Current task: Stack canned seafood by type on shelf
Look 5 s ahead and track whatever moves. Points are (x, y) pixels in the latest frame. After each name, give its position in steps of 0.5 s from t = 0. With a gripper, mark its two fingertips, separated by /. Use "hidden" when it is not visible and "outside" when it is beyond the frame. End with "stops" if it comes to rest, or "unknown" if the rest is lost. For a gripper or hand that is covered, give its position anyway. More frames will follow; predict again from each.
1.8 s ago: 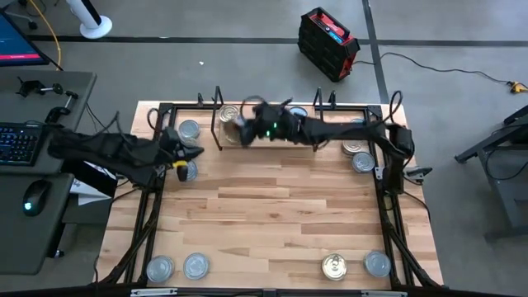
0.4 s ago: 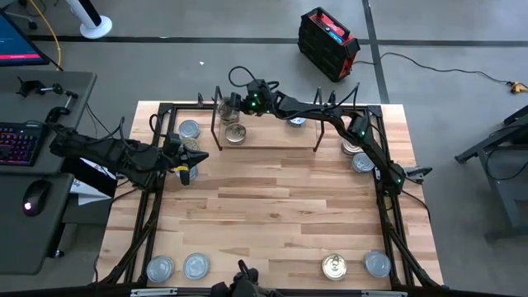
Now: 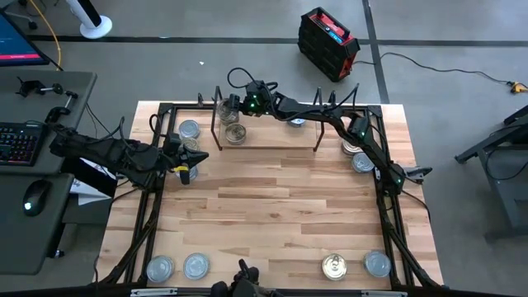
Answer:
robot's left gripper: (209, 155)/(209, 155) (209, 155)/(209, 155) (209, 155)/(209, 155) (208, 153)/(208, 153) (202, 118)/(202, 118) (205, 110)/(205, 110) (212, 113)/(212, 113) stops
robot's right gripper: (224, 103)/(235, 107) (226, 103)/(237, 107) (224, 102)/(235, 106) (229, 98)/(241, 99) (256, 87)/(263, 83) (288, 101)/(288, 101) (306, 109)/(306, 109) stops

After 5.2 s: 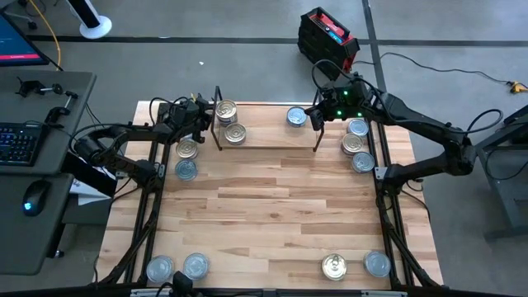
gold-lidded seafood can: (226, 111) (228, 111) (229, 111) (231, 111) (231, 111) (234, 111) stops
gold-lidded seafood can: (229, 116) (230, 116) (231, 116) (232, 116) (232, 116) (235, 116) stops
robot's left gripper: (214, 116)/(214, 116) (215, 117)/(215, 117) (214, 113)/(214, 113) (222, 114)/(222, 114) (222, 111)/(222, 111) (225, 114)/(225, 114) (223, 112)/(223, 112) (226, 113)/(226, 113) (227, 114)/(227, 114) (228, 110)/(228, 110) (212, 115)/(212, 115)

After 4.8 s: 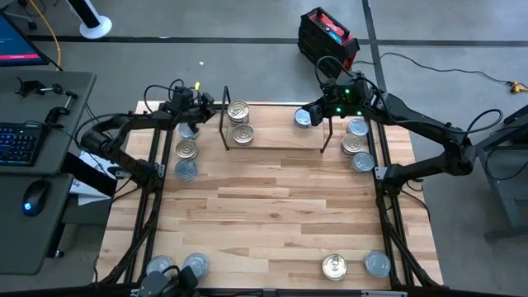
gold-lidded seafood can: (186, 148) (186, 148) (186, 148) (186, 148) (196, 156) (222, 176) (251, 199) (263, 208) (263, 208) (258, 205) (254, 190)
robot's left gripper: (217, 112)/(217, 112) (198, 123)/(198, 123) (191, 147)/(191, 147) (187, 150)/(187, 150) (197, 158)/(197, 158) (219, 182)/(219, 182) (255, 208)/(255, 208) (260, 202)/(260, 202) (257, 209)/(257, 209) (253, 206)/(253, 206) (251, 207)/(251, 207)
robot's right gripper: (302, 108)/(302, 108) (302, 108)/(302, 108) (301, 105)/(301, 105) (301, 105)/(301, 105) (301, 106)/(301, 106) (301, 107)/(301, 107) (307, 159)/(307, 159) (296, 200)/(296, 200) (280, 209)/(280, 209) (269, 204)/(269, 204) (257, 206)/(257, 206)

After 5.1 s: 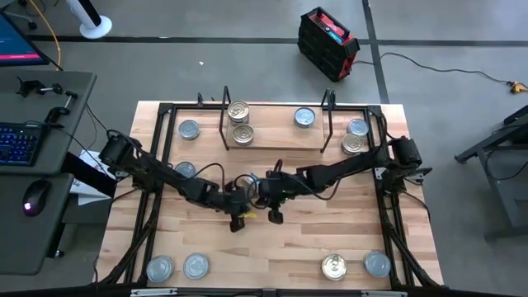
gold-lidded seafood can: (253, 186) (253, 173) (252, 160) (252, 147) hidden hidden hidden (247, 137) (244, 133) stops
robot's left gripper: (250, 209)/(250, 209) (227, 188)/(227, 188) (215, 173)/(215, 173) (215, 178)/(215, 178) (215, 180)/(215, 180) (215, 179)/(215, 179) (215, 177)/(215, 177) (216, 174)/(216, 175) stops
robot's right gripper: (256, 206)/(256, 206) (248, 175)/(249, 173) (229, 168)/(237, 155) (227, 158)/(239, 150) (228, 161)/(241, 153) (234, 166)/(240, 161) (272, 176)/(277, 169) (254, 144)/(258, 145) (245, 135)/(249, 137) (243, 128)/(251, 133) (243, 134)/(251, 139)

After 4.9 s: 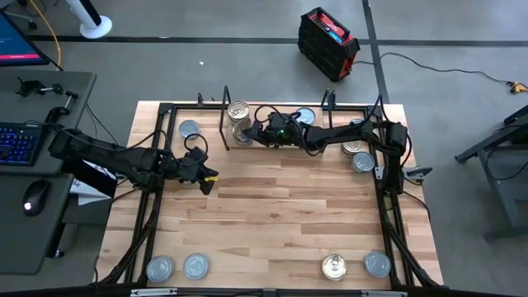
robot's left gripper: (218, 174)/(218, 174) (218, 174)/(218, 174) (218, 174)/(218, 174) (218, 174)/(218, 174) (215, 192)/(215, 192) (212, 210)/(212, 210) (213, 210)/(213, 210) (213, 211)/(213, 211) (222, 195)/(222, 195) (225, 184)/(225, 184) (225, 184)/(225, 184)
robot's right gripper: (242, 132)/(250, 137) (242, 131)/(253, 133) (247, 138)/(259, 135) (257, 149)/(266, 142) (254, 145)/(254, 145) (257, 138)/(257, 138) (251, 139)/(251, 139) (259, 141)/(259, 141) (309, 193)/(309, 193) (348, 155)/(348, 155) (351, 142)/(351, 142)

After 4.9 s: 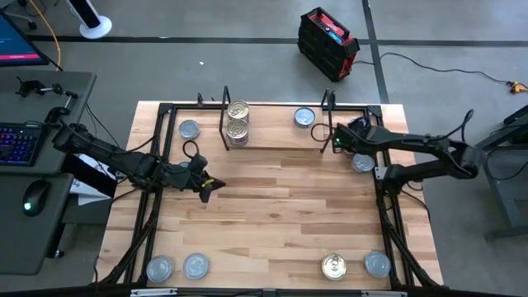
gold-lidded seafood can: hidden (352, 144) hidden hidden (262, 200) (260, 204) (258, 204) (256, 202) (254, 198) (252, 195) (253, 200)
robot's left gripper: (225, 184)/(225, 184) (225, 184)/(225, 184) (225, 184)/(225, 184) (225, 185)/(225, 185) (231, 191)/(231, 191) (250, 205)/(250, 205) (253, 203)/(253, 203) (247, 208)/(247, 208) (243, 209)/(243, 209) (234, 191)/(234, 191) (228, 185)/(228, 185)
robot's right gripper: (353, 143)/(353, 143) (348, 147)/(348, 147) (338, 174)/(338, 174) (305, 209)/(305, 209) (252, 196)/(252, 196) (279, 210)/(279, 210) (272, 202)/(272, 202) (260, 203)/(260, 203) (252, 194)/(253, 194) (245, 194)/(253, 184) (248, 192)/(261, 183)

